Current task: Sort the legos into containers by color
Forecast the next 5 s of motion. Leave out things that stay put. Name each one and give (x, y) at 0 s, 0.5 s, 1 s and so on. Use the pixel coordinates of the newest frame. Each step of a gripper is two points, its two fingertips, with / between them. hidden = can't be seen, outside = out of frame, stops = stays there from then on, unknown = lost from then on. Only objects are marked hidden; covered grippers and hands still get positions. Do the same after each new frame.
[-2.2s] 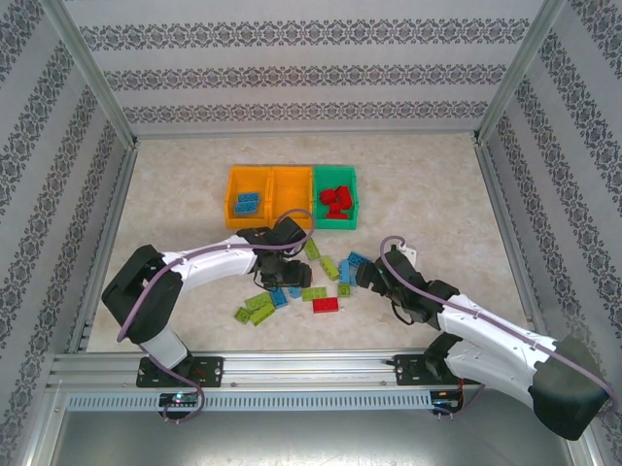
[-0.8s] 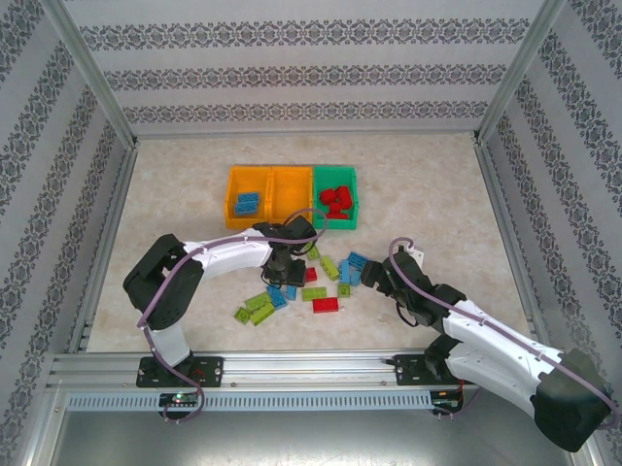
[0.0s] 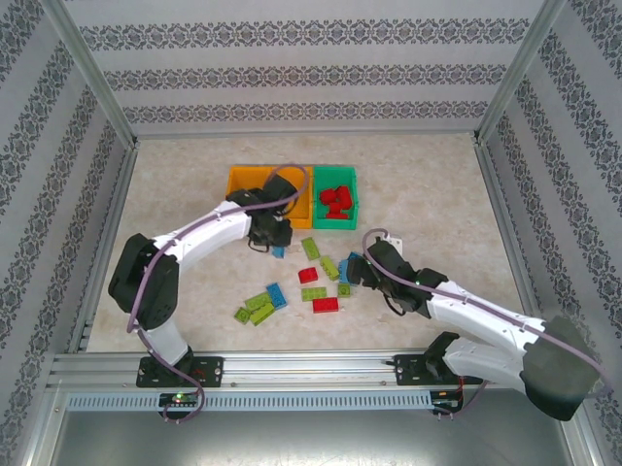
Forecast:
small blue lego brick: (278, 249) (249, 194) (253, 196) (255, 198) (256, 196) (256, 195) (257, 194) (259, 195) (262, 196) (265, 196) (269, 195)
long green lego brick: (311, 249) (311, 249) (311, 249) hidden hidden hidden hidden hidden (295, 206) (299, 205) (303, 205)
orange bin: (249, 197) (249, 197) (249, 197) (248, 197) (248, 197) (248, 197) (250, 197) (253, 198) (256, 199) (260, 200) (264, 200)
orange bin: (291, 197) (291, 197) (291, 197) (290, 197) (290, 197) (290, 197) (293, 197) (295, 196) (299, 195) (303, 195) (307, 194)
green bin with red bricks: (335, 197) (335, 197) (335, 197) (334, 197) (334, 197) (334, 197) (336, 197) (339, 195) (342, 192) (345, 190) (348, 189)
robot's left gripper: (275, 241)/(283, 241) (246, 192)/(253, 191) (244, 192)/(258, 190) (236, 194)/(267, 188) (218, 209)/(251, 202) (214, 236)/(246, 230) (220, 254)/(252, 252) (240, 265)/(268, 271) (253, 291)/(271, 300) (258, 302)/(274, 311) (259, 310)/(272, 318)
robot's right gripper: (355, 267)/(386, 271) (317, 244)/(344, 239) (304, 250)/(323, 243) (305, 257)/(319, 252) (306, 252)/(314, 249) (286, 212)/(295, 210) (288, 200)/(298, 199) (285, 200)/(301, 200) (283, 198)/(304, 198) (290, 197)/(312, 198) (292, 197)/(314, 198)

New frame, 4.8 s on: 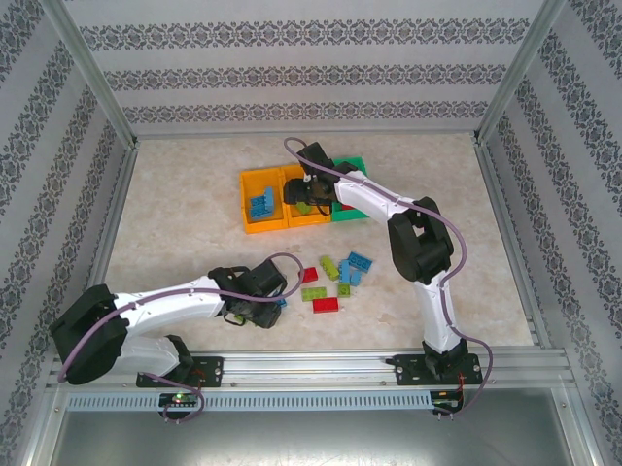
robot's left gripper: (259, 308)/(272, 316) (260, 312)/(271, 320) (263, 312)/(270, 316) (268, 287)/(275, 291) (294, 218)/(301, 220) (309, 180)/(316, 181) (294, 183)/(323, 184) (281, 180)/(312, 181) (273, 193)/(304, 194) (251, 208)/(284, 210) (238, 242)/(271, 244)
robot's right gripper: (292, 197)/(314, 198) (292, 196)/(315, 198) (292, 196)/(314, 199) (296, 190)/(320, 194) (329, 232)/(354, 233) (326, 246)/(346, 242) (317, 259)/(333, 251) (318, 268)/(331, 261) (324, 270)/(331, 267) (321, 232)/(328, 231) (300, 189)/(309, 190)

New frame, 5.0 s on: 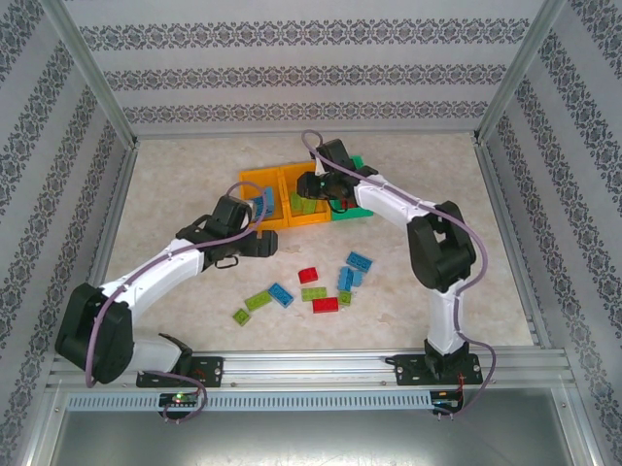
long blue lego brick: (281, 295) (281, 295) hidden hidden hidden hidden (267, 204) (266, 204) (265, 212) stops
robot's left gripper: (238, 239)/(271, 242) (256, 256)/(286, 271) (267, 274)/(293, 294) (270, 284)/(292, 303) (277, 288)/(289, 298) (280, 258)/(295, 270) (255, 197)/(274, 201) (254, 188)/(272, 190) (243, 193)/(276, 196) (240, 196)/(273, 198) (238, 206)/(271, 207)
robot's right gripper: (301, 189)/(309, 189) (294, 187)/(312, 190) (297, 182)/(318, 186) (295, 182)/(319, 188) (302, 177)/(326, 183) (324, 192)/(351, 198) (346, 231)/(373, 237) (344, 248)/(372, 254) (342, 255)/(371, 261) (342, 263)/(372, 266) (351, 263)/(371, 264)

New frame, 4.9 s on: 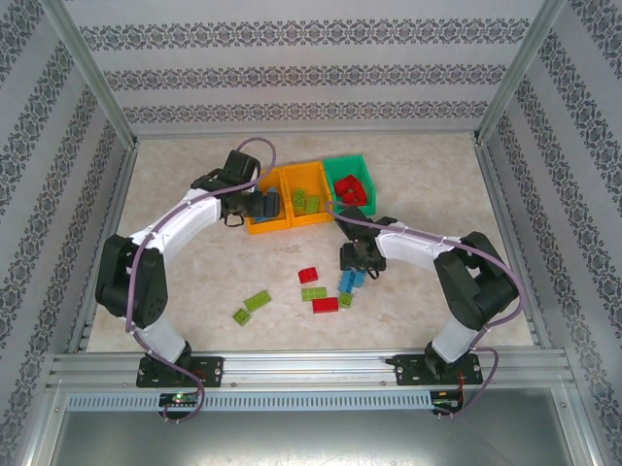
long blue lego brick: hidden (360, 264) (328, 231) (289, 206) (269, 201) (272, 205) hidden hidden (280, 209) stops
robot's left gripper: (239, 206)/(272, 207) (237, 210)/(270, 211) (225, 225)/(259, 224) (215, 246)/(249, 244) (214, 248)/(248, 245) (223, 257)/(257, 258) (226, 261)/(260, 263) (199, 260)/(233, 253) (193, 261)/(223, 248) (196, 262)/(226, 249) (197, 265)/(227, 251)
robot's right gripper: (350, 264)/(371, 264) (358, 262)/(369, 262) (337, 231)/(346, 232) (274, 194)/(282, 195) (259, 196)/(270, 198) (252, 195)/(272, 200) (270, 211)/(293, 206) (268, 267)/(280, 242) (257, 309)/(257, 280) (257, 312)/(255, 286) (258, 308)/(256, 289)

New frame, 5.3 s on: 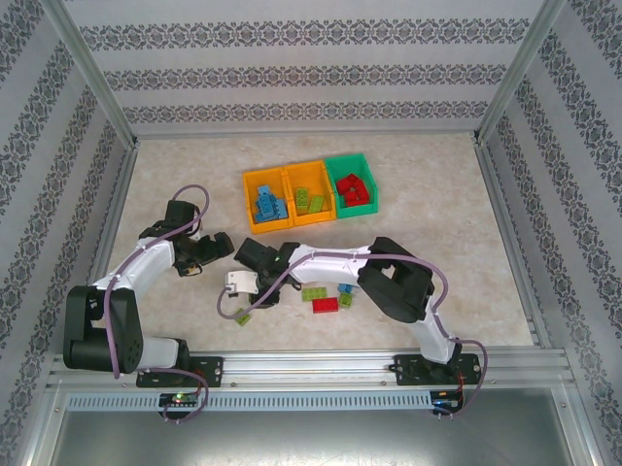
robot's left gripper: (197, 264)/(227, 251) (193, 264)/(224, 251) (204, 274)/(237, 266) (212, 288)/(246, 282) (212, 308)/(247, 300) (218, 329)/(252, 315) (230, 328)/(259, 312) (239, 319)/(258, 309) (245, 313)/(256, 308) (270, 264)/(280, 262) (306, 191)/(316, 191)
robot's right gripper: (258, 301)/(257, 291) (272, 249)/(276, 241) (299, 178)/(307, 175) (309, 185)/(319, 183) (304, 181)/(325, 180) (301, 182)/(323, 182) (305, 189)/(327, 190) (313, 193)/(335, 194) (316, 195)/(339, 197) (344, 209)/(369, 212) (355, 249)/(380, 252)

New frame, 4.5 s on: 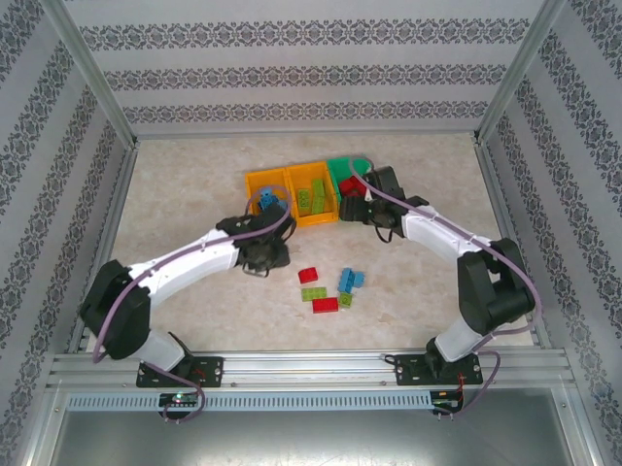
robot's left gripper: (271, 263)/(281, 260) (307, 191)/(316, 190) (298, 184)/(326, 184) (295, 188)/(325, 190) (288, 196)/(319, 198) (285, 190)/(316, 192) (271, 198)/(303, 200) (253, 214)/(287, 215) (226, 233)/(260, 232) (215, 249)/(250, 245) (215, 255)/(250, 250)
robot's right gripper: (345, 210)/(369, 212) (355, 249)/(380, 253) (351, 272)/(377, 275) (341, 287)/(366, 290) (334, 283)/(353, 285) (339, 284)/(350, 285) (342, 279)/(349, 279) (330, 257)/(338, 258) (295, 221)/(302, 222) (276, 195)/(283, 196) (275, 196)/(284, 196)

